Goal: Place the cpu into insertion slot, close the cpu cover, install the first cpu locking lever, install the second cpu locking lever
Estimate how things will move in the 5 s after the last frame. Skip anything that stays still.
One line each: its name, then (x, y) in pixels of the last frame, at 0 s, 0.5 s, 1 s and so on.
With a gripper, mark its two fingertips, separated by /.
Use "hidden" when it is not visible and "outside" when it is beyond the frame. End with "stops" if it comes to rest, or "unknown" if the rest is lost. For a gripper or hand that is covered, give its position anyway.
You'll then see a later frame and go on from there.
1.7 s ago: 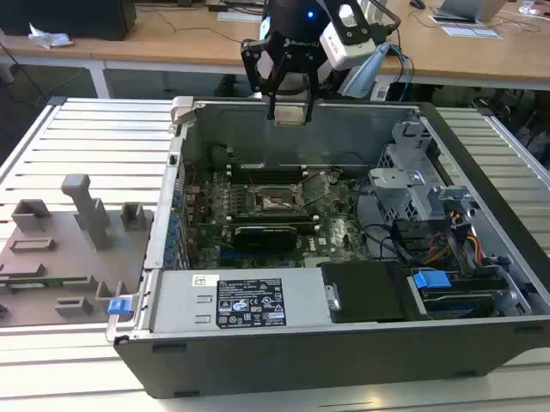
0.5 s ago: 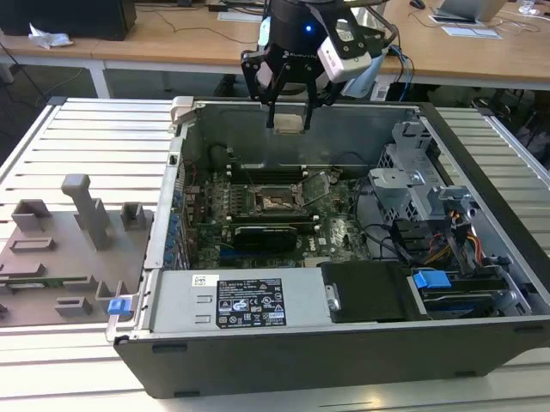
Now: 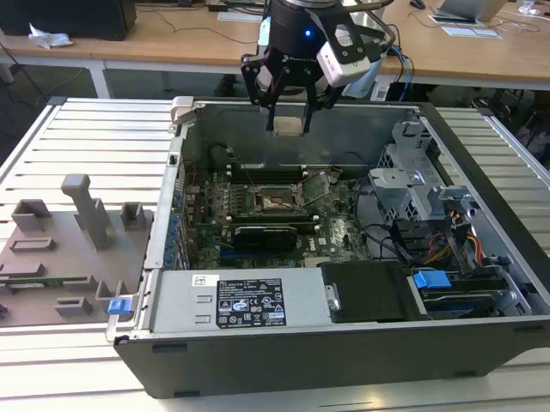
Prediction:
silver square CPU: (288, 126) (288, 129) (288, 131) (287, 132) (287, 134) (287, 135) (287, 136) stops
gripper: (302, 130)/(272, 129) (302, 133)/(272, 131) (302, 135)/(272, 133) (302, 136)/(272, 135) (301, 137)/(272, 136) (301, 138)/(272, 137) (301, 140)/(272, 138) stops

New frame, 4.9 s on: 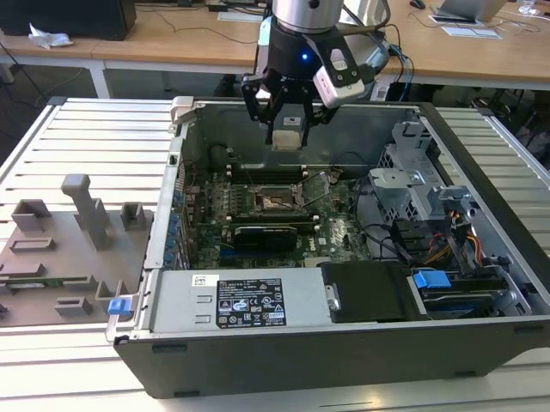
silver square CPU: (286, 140) (286, 141) (286, 143) (286, 145) (287, 149) (287, 153) (287, 156) (286, 159) (286, 161) stops
gripper: (300, 144)/(271, 142) (300, 145)/(271, 143) (300, 146)/(271, 145) (300, 148)/(271, 147) (300, 151)/(272, 150) (301, 155)/(273, 154) (301, 159)/(273, 158) (300, 161)/(273, 161) (300, 164)/(273, 163) stops

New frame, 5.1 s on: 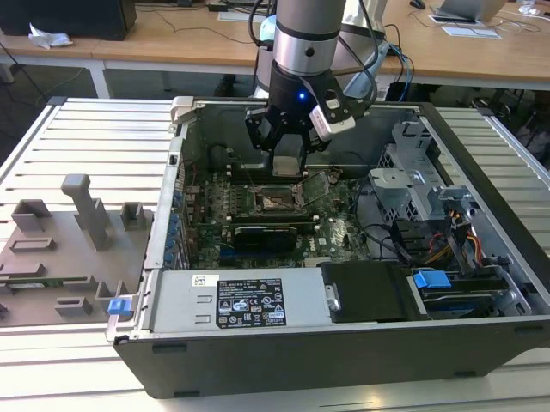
gripper: (299, 168)/(272, 167) (299, 168)/(272, 168) (299, 169)/(273, 167) (300, 171)/(273, 167) (300, 173)/(274, 168) (301, 175)/(274, 169) (300, 176)/(275, 169) (300, 177)/(275, 169) stops

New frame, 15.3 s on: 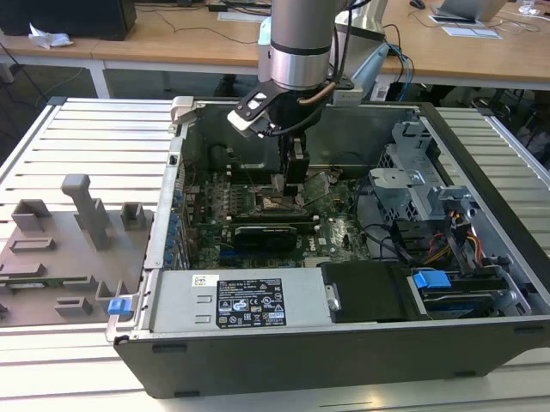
silver square CPU: (286, 184) (285, 185) (283, 187) (282, 187) (281, 190) (279, 192) (278, 194) (278, 195) stops
gripper: (290, 195)/(286, 178) (289, 197)/(285, 180) (286, 198)/(283, 181) (285, 197)/(282, 181) (283, 201)/(280, 184) (281, 203)/(278, 187) (279, 206)/(277, 190) stops

